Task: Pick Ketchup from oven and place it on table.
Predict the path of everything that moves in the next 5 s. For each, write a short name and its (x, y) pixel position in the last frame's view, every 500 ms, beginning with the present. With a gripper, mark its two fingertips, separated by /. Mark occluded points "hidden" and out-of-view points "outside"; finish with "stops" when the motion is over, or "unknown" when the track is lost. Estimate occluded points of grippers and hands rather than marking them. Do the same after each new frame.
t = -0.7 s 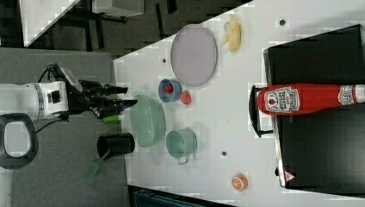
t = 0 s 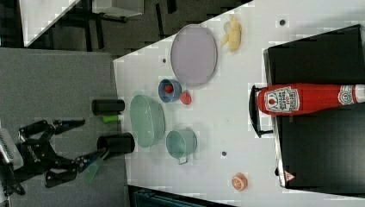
red plush ketchup bottle: (311, 98) (311, 98) (311, 98) (311, 98) (315, 102) (320, 107) (305, 101) (241, 92) (187, 92) (202, 100) (216, 108)
black two-finger gripper: (85, 122)/(107, 150) (169, 108)/(184, 143) (247, 94)/(257, 135) (264, 79)/(273, 117) (277, 79)/(283, 113) (287, 86)/(291, 116) (270, 83)/(275, 112) (209, 80)/(218, 108) (163, 87)/(175, 111) (181, 97)/(192, 117) (199, 108)/(209, 123)

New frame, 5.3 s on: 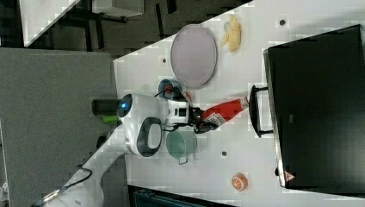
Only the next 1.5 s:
black two-finger gripper: (209, 113)/(218, 127) (183, 100)/(194, 116) (156, 88)/(170, 105) (141, 81)/(157, 99)

